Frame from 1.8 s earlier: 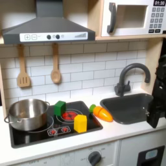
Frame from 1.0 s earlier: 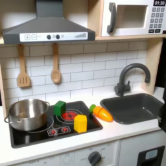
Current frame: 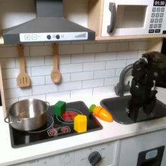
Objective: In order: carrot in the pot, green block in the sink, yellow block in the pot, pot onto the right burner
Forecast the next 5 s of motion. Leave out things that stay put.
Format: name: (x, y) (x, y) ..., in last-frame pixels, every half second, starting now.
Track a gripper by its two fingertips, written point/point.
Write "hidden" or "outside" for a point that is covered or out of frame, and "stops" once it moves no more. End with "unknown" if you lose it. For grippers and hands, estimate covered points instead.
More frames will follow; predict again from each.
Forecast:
orange toy carrot: (101, 113) (101, 113) (101, 113) (101, 113) (101, 113) (97, 113) (89, 109) (77, 102) (64, 94) (52, 91) (39, 97)
gripper: (134, 119)/(146, 112) (124, 112)/(135, 107) (115, 110)/(124, 104) (107, 112)/(115, 105) (101, 116)/(109, 109) (98, 119)/(103, 114) (88, 115)/(93, 109) (74, 111)/(79, 104) (60, 100)/(66, 94) (50, 96)/(55, 89) (36, 102)/(41, 95)

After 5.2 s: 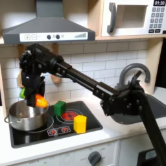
orange toy carrot: (34, 99) (31, 102) (28, 111) (26, 115) stops
gripper: (32, 104)/(37, 97) (27, 105)/(33, 99) (24, 109)/(33, 101) (30, 102)/(39, 94) (43, 97)/(52, 90) (55, 98)/(64, 91) (56, 98)/(64, 91) (55, 102)/(63, 95) (58, 107)/(65, 100) (57, 111)/(65, 104) (57, 113)/(63, 107)

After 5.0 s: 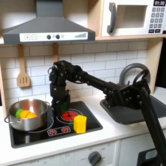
green block: (61, 107) (65, 108) (86, 105) (98, 102) (110, 100) (121, 105) (129, 109) (125, 110) (119, 110) (120, 113) (123, 117)
gripper: (57, 113)/(63, 107) (59, 114)/(64, 109) (80, 111)/(86, 106) (91, 108)/(97, 104) (104, 104)/(111, 100) (114, 107)/(122, 104) (124, 114)/(132, 111) (117, 115)/(125, 112) (113, 115)/(120, 112) (113, 116)/(122, 112) (116, 108)/(126, 104)

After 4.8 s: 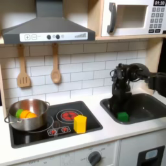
gripper: (113, 112)/(124, 109) (118, 100)/(128, 95) (112, 99)/(122, 94) (110, 103)/(120, 96) (101, 107)/(111, 99) (102, 105)/(112, 97) (98, 111)/(107, 102) (93, 117)/(101, 109) (90, 119)/(98, 112) (84, 126)/(92, 118) (81, 133)/(88, 125)

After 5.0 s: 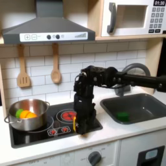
yellow block: (80, 124) (78, 124) (78, 124) (78, 124) (78, 124) (74, 114) (64, 105) (49, 104) (40, 100) (38, 108) (35, 115)
gripper: (81, 133)/(88, 125) (79, 134)/(87, 127) (77, 132)/(85, 124) (75, 131)/(83, 124) (74, 131)/(81, 123) (75, 123)/(80, 117) (61, 110)/(66, 104) (45, 110)/(51, 104) (35, 106)/(41, 99) (28, 110)/(34, 104) (26, 116)/(33, 108)

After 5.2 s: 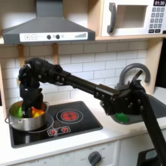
orange toy carrot: (29, 113) (29, 114) (29, 114) (30, 115) (31, 116) (32, 116) (31, 119) (31, 122) (42, 119) (53, 115) (60, 112)
yellow block: (33, 118) (32, 119) (32, 119) (33, 120) (34, 121) (35, 121) (36, 124) (38, 126) (47, 123) (58, 119) (65, 116)
steel pot: (28, 115) (28, 115) (29, 116) (30, 117) (31, 118) (32, 118) (33, 122) (34, 123) (45, 121) (57, 117) (64, 114)
gripper: (27, 115)/(35, 106) (36, 107)/(45, 99) (38, 116)/(50, 110) (43, 122)/(55, 116) (47, 123)/(59, 117) (47, 123)/(59, 117) (50, 120)/(56, 117) (53, 116)/(53, 116) (59, 114)/(59, 114) (75, 113)/(75, 112) (80, 110)/(80, 110)

